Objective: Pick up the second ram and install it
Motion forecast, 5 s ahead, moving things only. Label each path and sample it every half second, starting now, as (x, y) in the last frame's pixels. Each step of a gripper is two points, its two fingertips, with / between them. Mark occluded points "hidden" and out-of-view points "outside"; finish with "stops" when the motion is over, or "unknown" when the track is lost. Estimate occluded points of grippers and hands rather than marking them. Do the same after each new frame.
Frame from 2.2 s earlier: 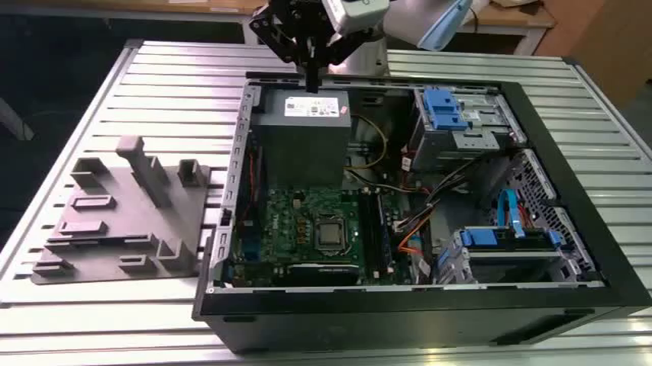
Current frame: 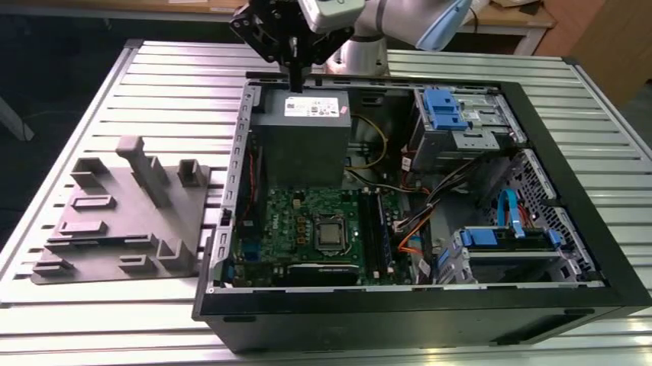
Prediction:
gripper: (300, 88)/(300, 88) (290, 88)/(290, 88) (280, 88)/(280, 88) (269, 88)/(269, 88) (260, 88)/(260, 88) (250, 88)/(250, 88) (241, 88)/(241, 88) (232, 88)/(232, 88) (223, 88)/(223, 88) (214, 88)/(214, 88) (204, 88)/(204, 88)

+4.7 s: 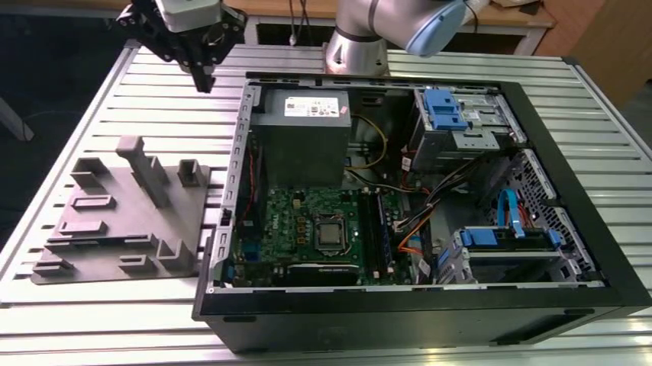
gripper: (210, 88)/(210, 88) (200, 88)/(200, 88) (190, 88)/(190, 88) (179, 88)/(179, 88) (170, 88)/(170, 88) (161, 88)/(161, 88) (151, 88)/(151, 88) (141, 88)/(141, 88) (131, 88)/(131, 88) (121, 88)/(121, 88) (111, 88)/(111, 88)

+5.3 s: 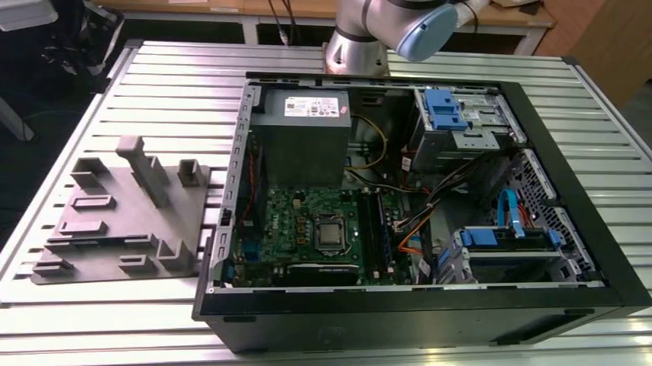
gripper: (104, 88)/(104, 88) (95, 89)/(95, 89) (91, 92)/(91, 92) (86, 99)/(86, 99) (82, 107)/(82, 107) (78, 114)/(78, 114) (76, 122)/(76, 122) (72, 130)/(72, 130) (70, 137)/(70, 137) (66, 145)/(66, 145) (63, 153)/(63, 153)

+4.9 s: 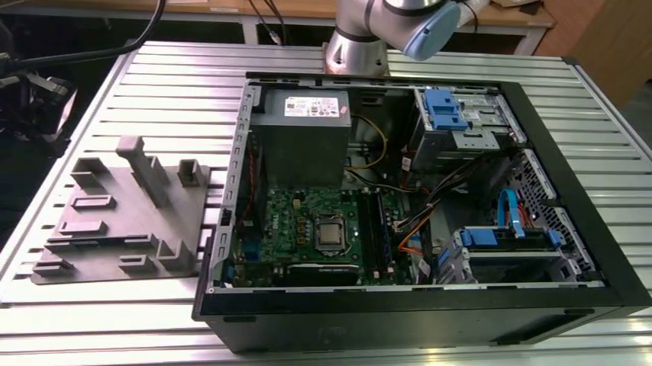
gripper: (64, 151)/(64, 151) (61, 160)/(61, 160) (62, 168)/(62, 168) (63, 175)/(63, 175) (65, 181)/(65, 181) (67, 187)/(67, 187) stops

